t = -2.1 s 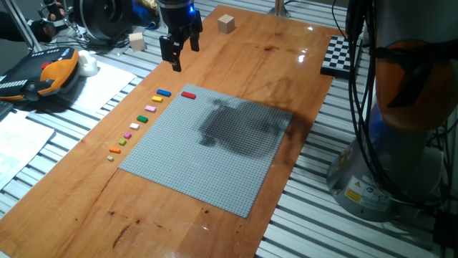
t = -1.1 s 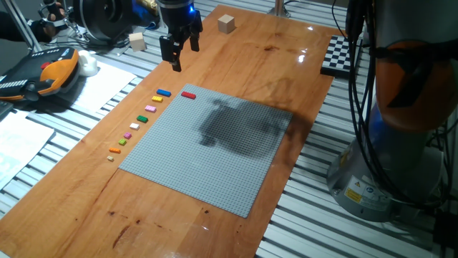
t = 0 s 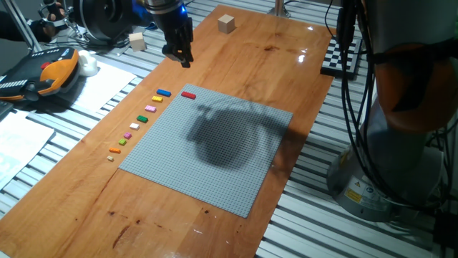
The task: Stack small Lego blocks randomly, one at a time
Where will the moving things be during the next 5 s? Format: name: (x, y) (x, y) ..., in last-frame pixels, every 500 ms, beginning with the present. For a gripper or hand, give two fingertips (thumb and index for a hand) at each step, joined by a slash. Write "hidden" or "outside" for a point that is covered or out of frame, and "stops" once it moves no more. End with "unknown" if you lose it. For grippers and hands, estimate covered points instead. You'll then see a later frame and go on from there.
operator's hand: (52, 19)/(62, 11) (52, 19)/(62, 11) (52, 19)/(62, 11) (52, 19)/(62, 11) (51, 18)/(61, 10) (46, 15)/(56, 8) (37, 9)/(44, 3) outside outside outside outside
gripper: (187, 65)/(189, 60) (188, 62)/(188, 62) (188, 62)/(188, 62) (188, 62)/(188, 62) (188, 62)/(188, 62) (187, 63)/(187, 63) (187, 62)/(187, 62) (187, 62)/(187, 62) (178, 65)/(182, 59) (166, 72)/(170, 66) (161, 67)/(161, 67)

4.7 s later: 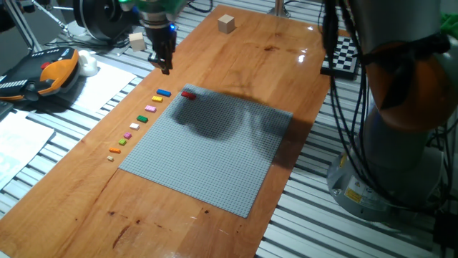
gripper: (164, 71)/(167, 67) (161, 67)/(161, 67) (158, 69)/(160, 67) (155, 77)/(159, 71) (157, 83)/(161, 77) (158, 87)/(162, 82) (159, 91)/(164, 85) stops

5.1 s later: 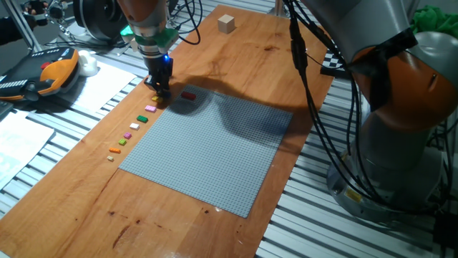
blue Lego brick: (164, 93) (164, 93) (162, 92) (168, 85) (177, 85) (186, 90) (188, 94) stops
operator's hand: (35, 11)/(44, 6) (35, 12)/(44, 7) (35, 11)/(44, 6) (34, 10)/(42, 4) (36, 12)/(45, 5) (40, 15)/(52, 7) (43, 15)/(55, 7) stops
gripper: (160, 93)/(165, 88) (161, 93)/(165, 88) (161, 92)/(163, 89) (164, 82)/(167, 79) (177, 86)/(179, 83) (183, 91)/(185, 88) (187, 94)/(189, 91) stops

